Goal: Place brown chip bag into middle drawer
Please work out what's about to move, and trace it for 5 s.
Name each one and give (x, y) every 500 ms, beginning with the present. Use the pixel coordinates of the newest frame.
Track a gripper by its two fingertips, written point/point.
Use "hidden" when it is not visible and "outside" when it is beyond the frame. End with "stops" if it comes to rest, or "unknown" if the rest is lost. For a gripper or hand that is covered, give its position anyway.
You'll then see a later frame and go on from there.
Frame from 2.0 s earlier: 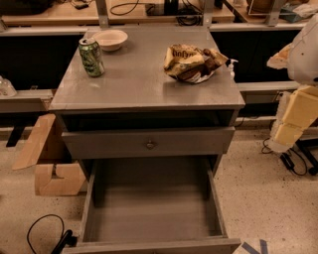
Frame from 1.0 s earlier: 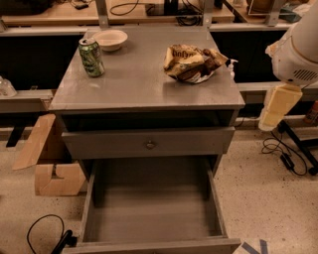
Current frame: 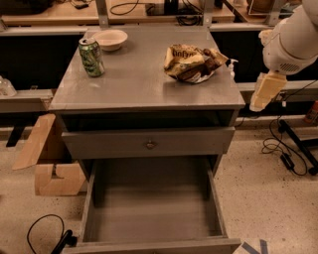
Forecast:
brown chip bag: (193, 63) (193, 63) (193, 63) (193, 63) (193, 63) (193, 62) (192, 61) (191, 61) (189, 59) (183, 55) (174, 46)
robot gripper with yellow fingers: (254, 108)/(260, 34) (239, 98)/(241, 27) (210, 80)/(209, 12) (198, 78)/(199, 14) (193, 82)/(196, 22) (190, 82)/(196, 33) (186, 72)/(193, 44) (184, 65)/(188, 53) (181, 62)/(184, 52) (175, 55)/(177, 45) (166, 44)/(167, 32)

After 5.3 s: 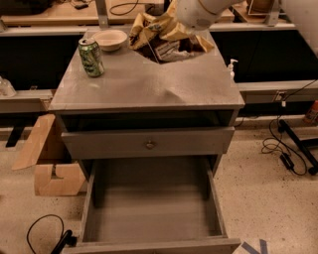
brown chip bag: (168, 40) (173, 50) (185, 67) (195, 88) (197, 95) (187, 111) (180, 154) (173, 179) (167, 192) (164, 197) (163, 200)
robot gripper with yellow fingers: (160, 37)/(160, 24) (168, 45)/(166, 30) (180, 60)/(176, 44) (191, 83)/(189, 67) (194, 91)/(191, 75) (184, 109)/(183, 96) (180, 151)/(181, 142) (173, 177)/(173, 169) (167, 191)/(166, 185) (163, 197)/(162, 191) (161, 200)/(160, 193)

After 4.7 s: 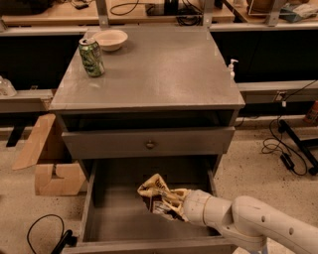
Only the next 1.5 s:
brown chip bag: (163, 199) (163, 200) (161, 205) (160, 210)
robot gripper with yellow fingers: (162, 199)/(161, 192) (161, 200)/(160, 193) (158, 203)/(162, 191) (156, 206)/(164, 189)

